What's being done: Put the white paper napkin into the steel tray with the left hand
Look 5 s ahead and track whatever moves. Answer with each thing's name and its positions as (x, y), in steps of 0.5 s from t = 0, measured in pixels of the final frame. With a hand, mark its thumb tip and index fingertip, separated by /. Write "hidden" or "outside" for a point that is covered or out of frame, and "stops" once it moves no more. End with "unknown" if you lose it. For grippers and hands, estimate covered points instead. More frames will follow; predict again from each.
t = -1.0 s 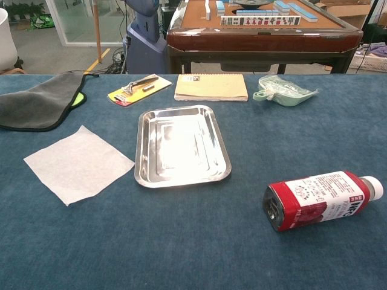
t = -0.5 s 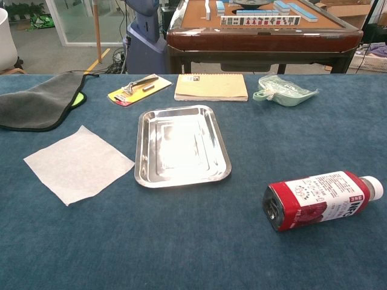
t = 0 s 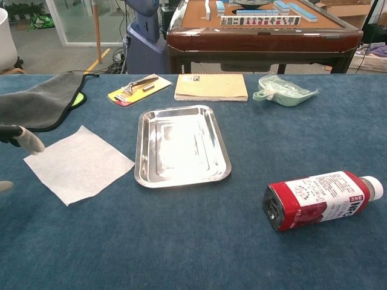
white paper napkin: (78, 164) (78, 164) (78, 164) (79, 162) (80, 158) (102, 135) (155, 84) (192, 126) (183, 134) (179, 138) (179, 144)
left five-fingered robot hand: (11, 184)/(42, 150) (44, 207)/(71, 172) (64, 206)/(86, 175) (71, 190)/(81, 170) (73, 172)/(76, 167) (91, 133)/(93, 127) (135, 50)/(137, 42) (183, 112)/(187, 106) (168, 132)/(172, 127) (162, 138)/(165, 134) (161, 149)/(165, 147)

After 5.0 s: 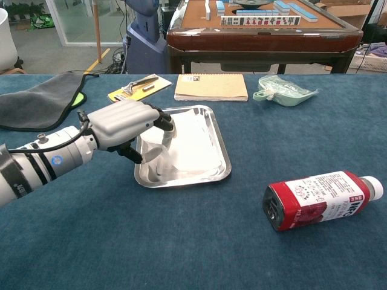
left five-fingered robot hand: (161, 149)/(165, 147) (152, 152)/(161, 150) (138, 126)/(157, 111) (146, 125)/(154, 120) (154, 135)/(157, 131) (157, 140)/(157, 136) (167, 144)/(167, 138) (167, 142)/(170, 133) (144, 124)/(156, 111) (60, 100)/(79, 76) outside

